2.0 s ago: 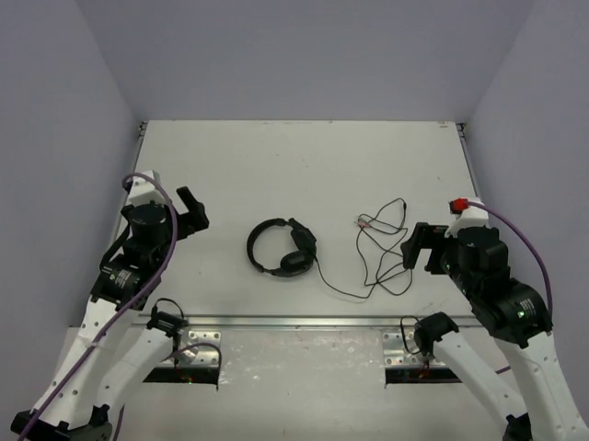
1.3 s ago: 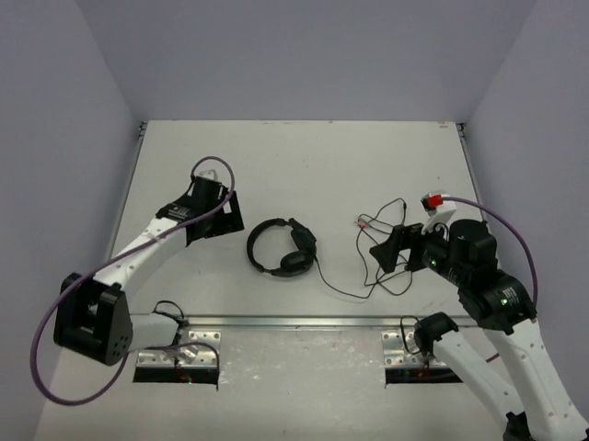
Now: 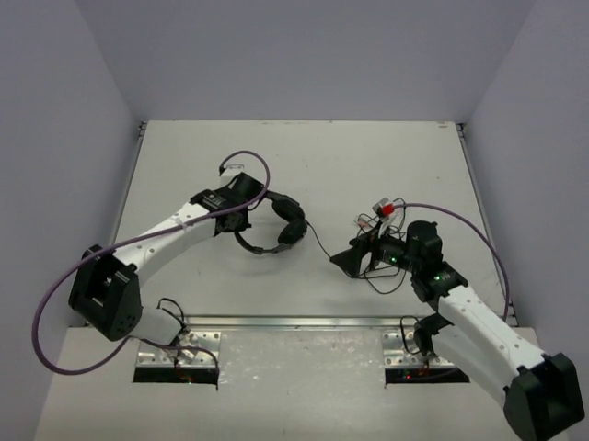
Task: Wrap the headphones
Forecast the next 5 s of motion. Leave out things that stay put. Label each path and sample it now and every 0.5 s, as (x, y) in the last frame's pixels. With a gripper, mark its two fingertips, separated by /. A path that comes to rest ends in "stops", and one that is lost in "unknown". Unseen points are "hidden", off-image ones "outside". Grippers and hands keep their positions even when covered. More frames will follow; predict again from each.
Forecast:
black headphones: (271, 222) (264, 193) (253, 164) (259, 175) (298, 236) (315, 268) (314, 250) (313, 250) (317, 264) (316, 272) (313, 268)
black headphone cable: (373, 247) (363, 244) (353, 240) (355, 235) (359, 244) (360, 249) (358, 243) stops
robot's left gripper: (234, 225)/(234, 225) (217, 196)/(218, 196) (202, 167)/(203, 167) (205, 168)/(206, 168) (292, 232)/(292, 233) (294, 233)/(294, 233) (284, 216)/(285, 216) (284, 221)/(284, 222) (292, 231)/(293, 232) (294, 235)/(294, 236) (288, 234)/(289, 234)
robot's right gripper: (331, 258)/(348, 243) (318, 235)/(322, 231) (313, 232)/(314, 231) (340, 207)/(340, 207) (337, 210)/(337, 210) (331, 224)/(331, 224) (334, 206)/(334, 206) (330, 201)/(330, 201) (330, 202)/(330, 201) (328, 201)/(328, 201) (340, 199)/(340, 199)

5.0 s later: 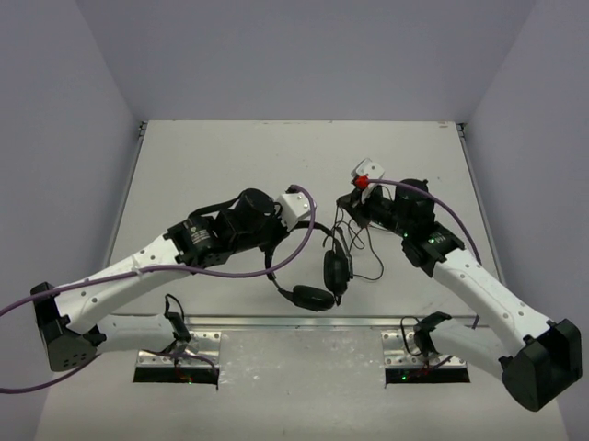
black headphones: (313, 269) (313, 258) (319, 244) (321, 204) (301, 147) (303, 128) (299, 142) (284, 126) (273, 100) (262, 77) (268, 133)
black headphone cable: (355, 242) (354, 241) (353, 238) (350, 230) (344, 221) (341, 219) (341, 224) (337, 226) (327, 224) (319, 227) (333, 251)
robot's left gripper: (288, 234)/(289, 234) (290, 231)/(291, 232) (284, 211)/(285, 211) (280, 176)/(281, 176) (242, 138)/(243, 138) (244, 130)/(246, 130) (245, 144)/(246, 144) (221, 123)/(222, 123) (211, 114)/(212, 114) (209, 90)/(210, 89) (216, 140)/(217, 140)
robot's right gripper: (338, 199)/(338, 199) (334, 201)/(334, 201) (320, 205)/(325, 198) (292, 202)/(297, 191) (279, 212)/(281, 206) (281, 235)/(282, 219) (284, 206)/(290, 192) (288, 231)/(293, 216) (300, 232)/(300, 232) (302, 256)/(302, 256) (299, 224)/(299, 224)

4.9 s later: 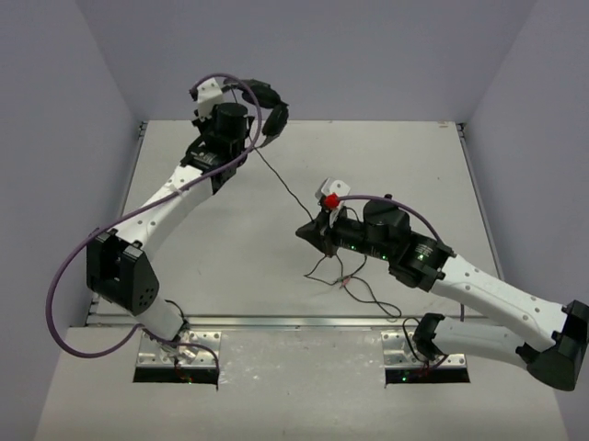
black headphones: (257, 111) (312, 220) (321, 230) (323, 226) (324, 221) (327, 214) (335, 215) (337, 219) (321, 137) (298, 50) (275, 69)
black headphone cable: (329, 250) (346, 257) (353, 241) (353, 231) (353, 221) (355, 224) (358, 223) (358, 225) (336, 198) (303, 175) (304, 195)
robot's left gripper: (211, 125)/(212, 125) (273, 204)/(274, 204) (283, 211)/(284, 212) (284, 198)/(285, 198) (289, 197)/(290, 198) (288, 188)/(288, 189) (298, 187)/(299, 188) (302, 188)/(302, 189) (270, 117)/(272, 117) (233, 59)/(235, 58) (219, 73)/(220, 72)
robot's right gripper: (297, 232)/(297, 232) (332, 181)/(332, 181) (371, 161)/(371, 161) (364, 133)/(364, 133) (350, 129)/(350, 129) (345, 134)/(345, 134) (366, 122)/(366, 122) (346, 132)/(346, 132) (284, 177)/(285, 171) (268, 222)/(268, 222) (279, 238)/(279, 238)

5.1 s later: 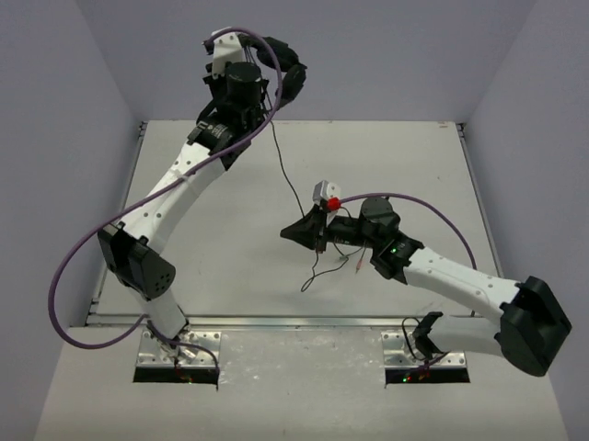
black headphones: (271, 72) (286, 188) (317, 219) (324, 222) (323, 195) (325, 127) (303, 71) (266, 92) (251, 127) (240, 131) (270, 178)
black headphone cable: (305, 198) (327, 217) (346, 215) (349, 213) (337, 201) (320, 158) (296, 136) (282, 171) (286, 189) (275, 189) (294, 192)
robot's left gripper: (216, 82)/(217, 82) (248, 183)/(249, 183) (296, 208)/(297, 208) (292, 201)/(293, 201) (285, 181)/(286, 181) (274, 111)/(275, 112) (248, 74)/(249, 74) (215, 94)/(216, 93) (208, 140)/(209, 140) (197, 139)/(198, 138) (234, 170)/(235, 170)
robot's right gripper: (281, 232)/(281, 232) (313, 181)/(313, 181) (363, 151)/(363, 151) (350, 162)/(350, 162) (331, 163)/(333, 161) (287, 192)/(287, 192) (273, 243)/(273, 242) (283, 253)/(283, 253) (299, 215)/(299, 215) (303, 232)/(303, 232) (304, 184)/(304, 184)

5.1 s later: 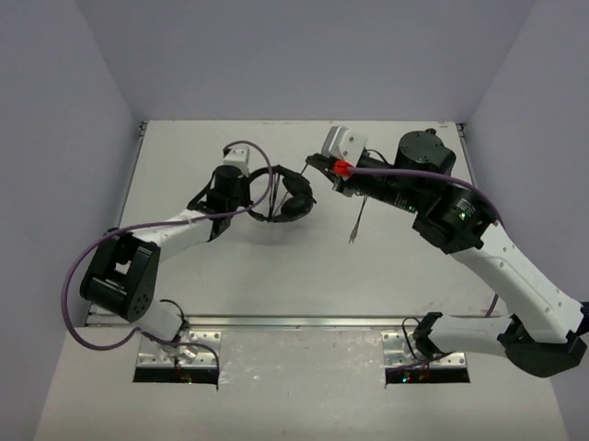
black headphones: (283, 195) (308, 236) (305, 241) (300, 214) (301, 153) (293, 138) (274, 107) (275, 110) (298, 208) (317, 241) (315, 230)
black headphone cable: (303, 194) (322, 201) (319, 208) (304, 205) (294, 180) (290, 172) (279, 153) (276, 162) (295, 213) (311, 231) (308, 221)
robot's left gripper: (247, 187)/(248, 187) (282, 209)/(282, 210) (274, 210)/(275, 211) (260, 187)/(261, 187) (246, 140)/(248, 140) (236, 133)/(238, 132) (213, 112)/(215, 111) (216, 109)/(217, 108) (269, 197)/(270, 197) (294, 211)/(295, 212) (285, 201)/(286, 201)
robot's right gripper: (308, 158)/(308, 158) (358, 112)/(358, 112) (377, 122)/(377, 122) (341, 168)/(341, 168) (295, 211)/(295, 211) (305, 209)/(305, 209) (288, 229)/(288, 229) (262, 241)/(262, 241) (299, 236)/(299, 236) (339, 197)/(339, 197) (340, 187)/(344, 183)

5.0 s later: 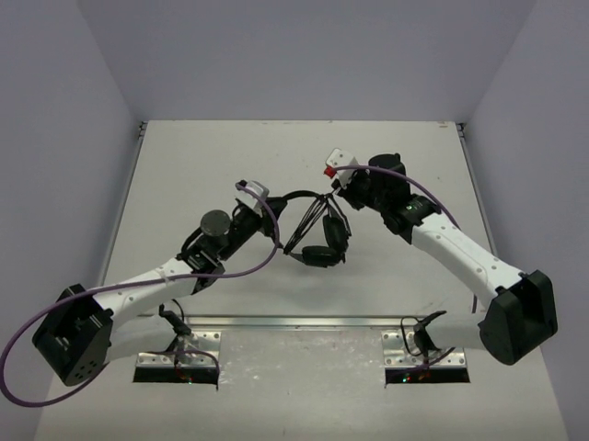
black headphones: (316, 231) (312, 224) (313, 221) (317, 220) (321, 219) (323, 226) (316, 201) (308, 173) (307, 160) (304, 165) (302, 174)
black headphone cable: (308, 221) (305, 216) (305, 213) (307, 212) (312, 210) (314, 215) (305, 194) (294, 172) (293, 162) (293, 170) (291, 179)
robot's left gripper: (285, 202)/(286, 203) (281, 192)/(282, 193) (281, 189)/(283, 190) (286, 185)/(287, 186) (290, 182)/(292, 183) (296, 189)/(297, 191) (277, 166)/(278, 167) (259, 151)/(261, 151) (254, 144)/(256, 144) (254, 156)/(255, 155) (255, 168)/(256, 167)
robot's right gripper: (341, 187)/(344, 183) (327, 185)/(333, 179) (325, 184)/(336, 173) (333, 186)/(343, 174) (334, 178)/(334, 178) (329, 169)/(329, 169) (306, 203)/(307, 201) (300, 199)/(301, 198) (280, 207)/(280, 207) (281, 210)/(282, 210) (284, 219)/(285, 218)

